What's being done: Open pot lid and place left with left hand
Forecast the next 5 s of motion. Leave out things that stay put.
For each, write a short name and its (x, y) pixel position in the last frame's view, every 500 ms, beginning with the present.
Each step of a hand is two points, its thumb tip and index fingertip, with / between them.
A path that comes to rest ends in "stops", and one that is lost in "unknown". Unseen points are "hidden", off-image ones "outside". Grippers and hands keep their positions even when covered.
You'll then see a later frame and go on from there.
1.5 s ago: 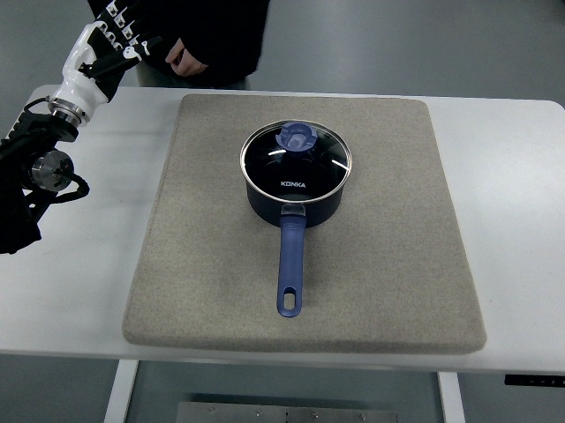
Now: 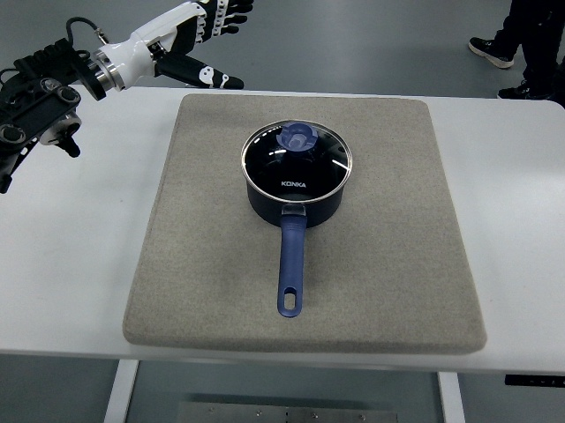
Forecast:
glass lid with blue knob: (296, 160) (296, 160) (296, 160) (296, 160) (294, 162) (289, 163) (285, 163) (274, 141) (221, 117) (206, 130) (199, 149)
white and black robot hand: (243, 85)/(238, 30) (260, 132)/(312, 63) (262, 158)/(334, 121) (258, 166)/(323, 132) (265, 161)/(320, 134) (268, 158)/(315, 138) (268, 158)/(313, 139) (255, 134)/(296, 121) (208, 113)/(237, 96) (197, 115)/(224, 80) (194, 121)/(220, 65)

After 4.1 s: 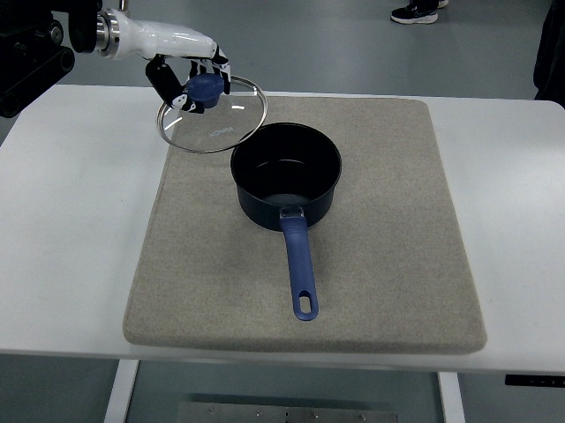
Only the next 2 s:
glass lid with blue knob: (212, 114) (205, 133) (198, 152) stops
white and black robot hand: (200, 110)/(227, 93) (197, 116)/(223, 77) (193, 122)/(220, 62) (195, 96)/(188, 30) (192, 55)/(168, 29)

